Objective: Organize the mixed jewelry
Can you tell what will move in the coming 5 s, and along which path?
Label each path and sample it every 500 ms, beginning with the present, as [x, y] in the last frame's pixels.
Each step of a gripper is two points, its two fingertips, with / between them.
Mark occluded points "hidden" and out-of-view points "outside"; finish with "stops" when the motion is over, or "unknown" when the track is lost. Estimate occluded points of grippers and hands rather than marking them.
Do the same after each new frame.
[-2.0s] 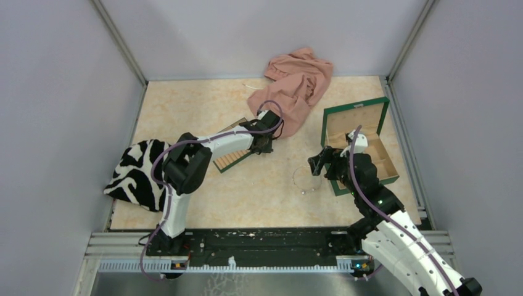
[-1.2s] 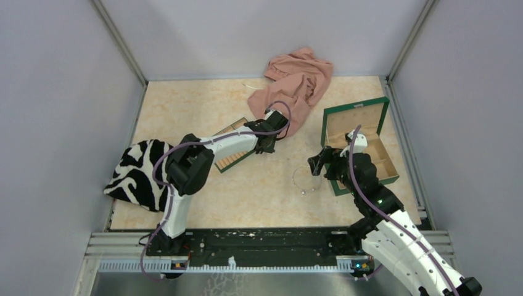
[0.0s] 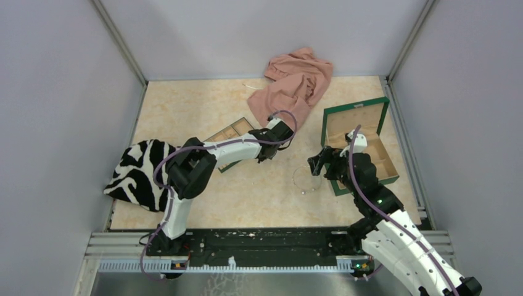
robot's left gripper: [258, 150]/[258, 150] [243, 129]/[243, 129] [231, 128]/[231, 128] [230, 131]/[233, 131] [233, 126]/[242, 127] [242, 119]/[254, 121] [239, 121]/[252, 122] [250, 141]/[261, 141] [255, 146]/[265, 146] [257, 151]/[266, 151] [256, 154]/[266, 154]
robot's right gripper: [309, 159]/[329, 160] [308, 159]/[328, 161] [307, 157]/[327, 158] [307, 156]/[327, 157] [321, 152]/[346, 153] [306, 164]/[327, 161] [296, 178]/[305, 176] [298, 188]/[306, 186] [300, 188]/[309, 187] [302, 189]/[309, 190] [303, 191]/[307, 192]

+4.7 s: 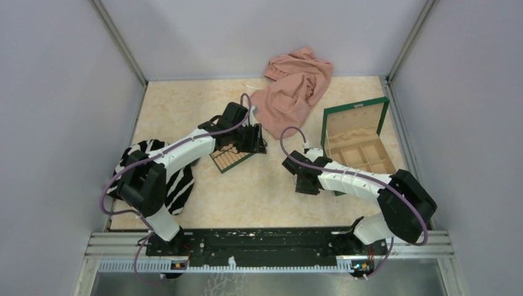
thin silver hoop necklace: hidden hidden hidden hidden [291, 180] [290, 178] [291, 175] [290, 171] [287, 171] [285, 168] [282, 164]
robot's left gripper: [257, 152]/[266, 152] [256, 155]/[266, 155] [251, 154]/[261, 154] [250, 153]/[261, 153] [252, 155]/[262, 155] [252, 156]/[262, 156] [261, 155]/[272, 156] [268, 169]/[275, 172] [273, 171]/[279, 173] [280, 170]/[280, 170] [277, 163]/[277, 163]
robot's right gripper: [302, 190]/[308, 191] [303, 191]/[303, 191] [294, 191]/[297, 190] [288, 190]/[303, 188] [297, 194]/[304, 195] [299, 192]/[300, 193] [302, 182]/[303, 182] [300, 183]/[301, 183] [297, 183]/[297, 183] [294, 183]/[299, 183] [289, 169]/[308, 162]

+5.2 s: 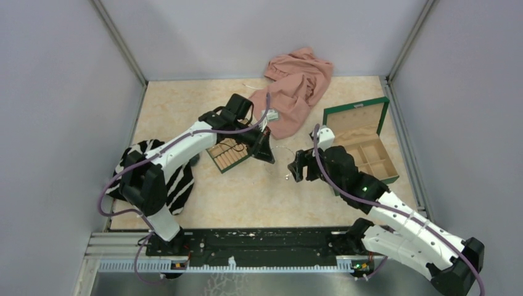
thin silver hoop necklace: [281, 163] [281, 161] [288, 155] [333, 140] [350, 133] [347, 129] [347, 127] [345, 128] [343, 129] stops
robot's left gripper: [275, 162]/[275, 162] [273, 162]/[273, 162] [272, 154]/[276, 161] [268, 137]/[276, 146] [257, 129]/[268, 137] [255, 133]/[266, 141] [256, 134]/[266, 143] [257, 136]/[267, 144] [258, 137]/[267, 145] [260, 141]/[268, 148] [260, 142]/[268, 150]
robot's right gripper: [289, 165]/[306, 159] [291, 160]/[295, 159] [302, 153]/[302, 153] [345, 140]/[345, 140] [361, 138]/[361, 138] [359, 131]/[359, 131] [360, 131]/[360, 131] [356, 129]/[357, 129] [354, 131]/[355, 131] [354, 136]/[355, 136] [356, 137]/[357, 137]

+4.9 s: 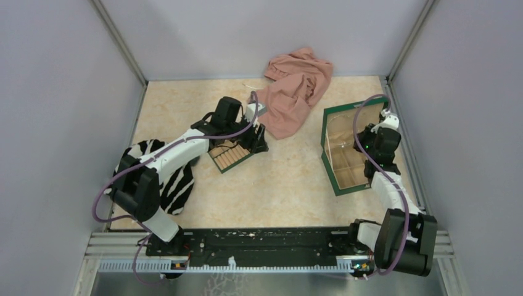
green tray with beige compartments: [235, 146] [235, 146] [235, 146] [235, 146] [235, 146] [234, 145] [255, 166] [264, 176] stops
thin silver hoop necklace: [341, 130] [340, 130] [339, 129] [339, 129] [339, 129] [339, 129] [339, 129] [339, 129] [339, 129] [338, 128] [335, 120]
robot's left gripper: [260, 142]/[269, 149] [252, 138]/[263, 146] [208, 136]/[228, 135] [193, 145]/[213, 139] [195, 150]/[215, 144] [195, 151]/[215, 145] [204, 155]/[222, 152] [208, 154]/[226, 151] stops
robot's right gripper: [356, 135]/[357, 135] [355, 131]/[368, 136] [310, 127]/[323, 126] [263, 148]/[276, 144] [258, 137]/[267, 134] [261, 139]/[261, 139] [283, 161]/[283, 161] [295, 161]/[305, 157] [322, 169]/[340, 172] [327, 168]/[330, 169] [301, 145]/[307, 145]

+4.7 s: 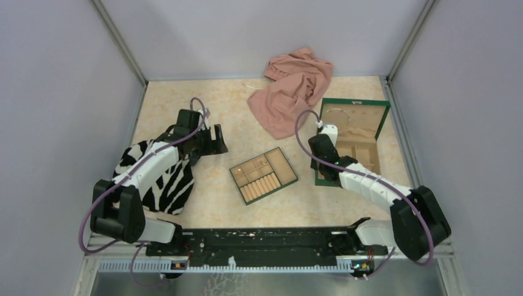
green jewelry box with hinged lid: [351, 141] [346, 139] [342, 137] stops
green tray with beige compartments: [264, 176] [264, 176] [264, 176] [265, 174] [267, 171] [270, 168] [300, 162] [327, 159] [334, 153] stops
thin silver hoop necklace: [336, 122] [333, 118] [331, 114] stops
robot's right gripper: [317, 159]/[318, 159] [291, 136]/[304, 136] [279, 158]/[288, 155] [280, 169]/[289, 165] [285, 165]/[285, 165] [294, 158]/[294, 158] [333, 152]/[333, 152] [357, 166]/[357, 166] [366, 163]/[366, 163] stops

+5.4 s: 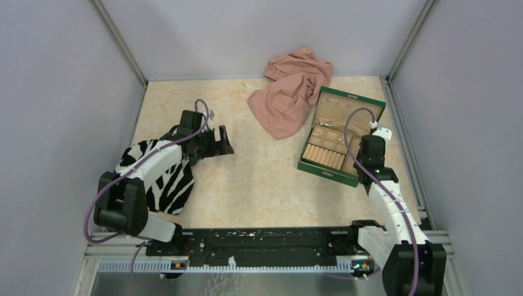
green jewelry box with hinged lid: [340, 136] [340, 136] [340, 136] [340, 136] [340, 136] [340, 136] [339, 138] [335, 152] stops
robot's left gripper: [215, 155]/[233, 152] [215, 156]/[234, 153] [215, 157]/[233, 154] [215, 157]/[233, 154] [215, 156]/[234, 153] [215, 155]/[233, 152] [214, 155]/[232, 153] [214, 155]/[232, 153] [229, 146]/[247, 144] [289, 145]/[308, 151] [287, 142]/[305, 148]
robot's right gripper: [364, 160]/[364, 160] [363, 159]/[363, 159] [362, 160]/[363, 160] [362, 157]/[368, 159] [368, 124]/[378, 127] [357, 77]/[373, 81] [342, 90]/[356, 93] [335, 117]/[348, 120] [336, 142]/[350, 146] [351, 152]/[363, 159] [343, 162]/[346, 164]

